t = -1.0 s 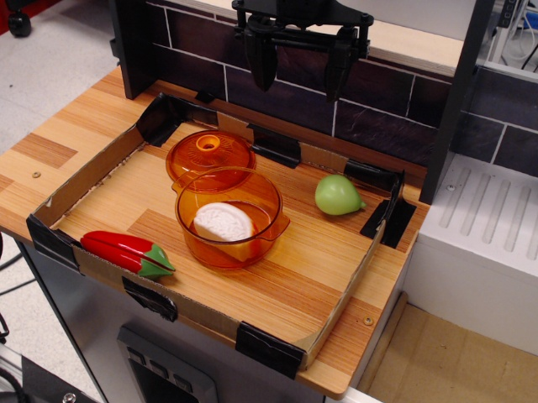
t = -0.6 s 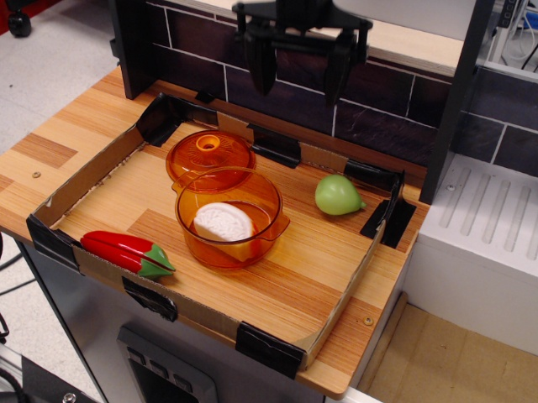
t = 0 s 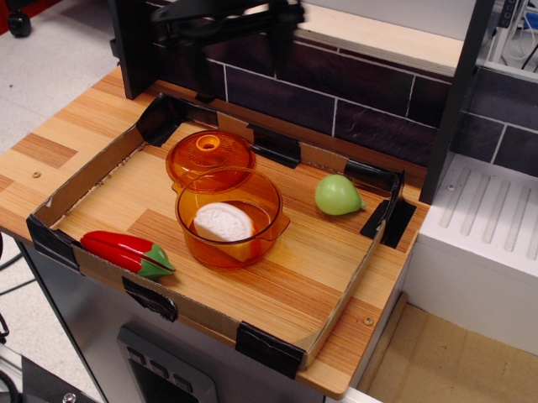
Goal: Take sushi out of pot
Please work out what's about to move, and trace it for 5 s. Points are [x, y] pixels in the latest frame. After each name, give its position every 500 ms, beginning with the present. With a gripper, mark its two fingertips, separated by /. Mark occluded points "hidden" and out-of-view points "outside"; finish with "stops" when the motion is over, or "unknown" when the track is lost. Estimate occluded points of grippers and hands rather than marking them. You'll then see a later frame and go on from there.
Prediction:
white and orange sushi: [227, 229] [227, 229] [227, 229] [227, 229] [228, 229] [238, 228] [238, 230] [249, 191] [268, 156] [193, 130] [139, 126]
black robot gripper: [203, 92]/[282, 71] [189, 142]/[253, 117] [194, 194]/[244, 162] [208, 223]/[251, 190] [217, 244]/[256, 208] [221, 249]/[258, 215] [219, 251]/[254, 219] [226, 210]/[267, 182] [240, 176]/[289, 153] [166, 149]/[213, 127] [117, 145]/[160, 123]

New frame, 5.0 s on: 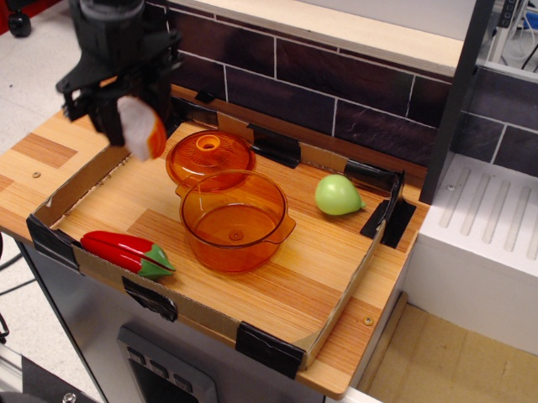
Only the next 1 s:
white and orange sushi: [139, 126] [120, 151] [120, 178]
black robot gripper: [117, 145]/[160, 123] [100, 168]/[140, 146] [102, 196]/[132, 169]

